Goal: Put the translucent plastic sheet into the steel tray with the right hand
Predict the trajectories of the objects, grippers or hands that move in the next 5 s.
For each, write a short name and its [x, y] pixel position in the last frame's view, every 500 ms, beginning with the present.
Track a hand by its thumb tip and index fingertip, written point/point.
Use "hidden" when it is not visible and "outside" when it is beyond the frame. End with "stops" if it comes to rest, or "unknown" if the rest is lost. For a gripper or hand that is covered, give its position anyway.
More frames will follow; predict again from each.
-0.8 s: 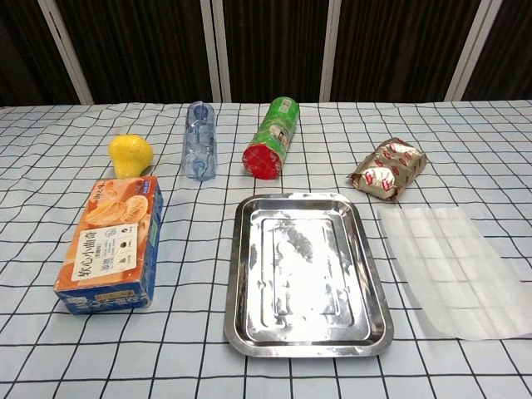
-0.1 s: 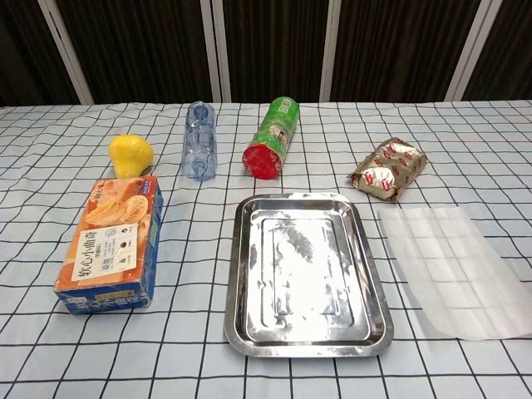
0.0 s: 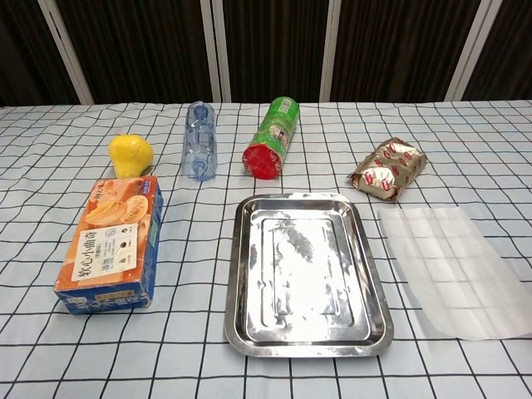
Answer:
translucent white plastic sheet: [460, 273] [460, 273] [460, 273] [458, 270] [455, 263] [451, 256] [445, 251] [434, 244] [424, 204] [394, 152] [317, 180]
right robot hand: outside outside [528, 341]/[474, 266] [511, 336]/[463, 273] [511, 321]/[473, 274] [512, 308]/[482, 269] [499, 293]/[483, 275] [487, 265]/[481, 269] [460, 202]/[453, 209] [398, 114]/[388, 123] [314, 125]/[305, 133]

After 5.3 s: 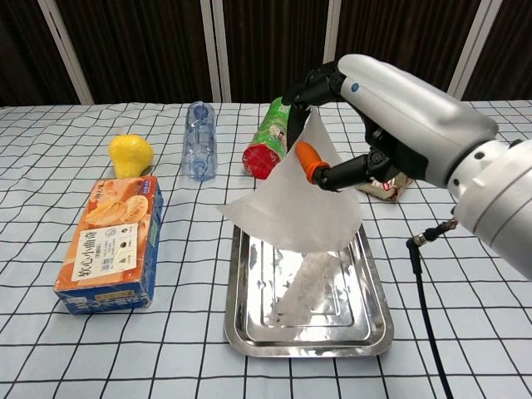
translucent white plastic sheet: [299, 196] [302, 194] [290, 187] [301, 205] [314, 230] [301, 236] [293, 251] [280, 248] [295, 247] [297, 270] [298, 273]
right robot hand: [298, 145]/[290, 153] [291, 152]/[282, 159] [286, 141]/[277, 149] [310, 179]/[301, 187] [331, 230]/[323, 238] [326, 248]/[317, 256] [314, 259]/[303, 268] [300, 259]/[291, 268] [326, 258]/[315, 262] [338, 281]/[297, 203] [382, 255]/[336, 167]

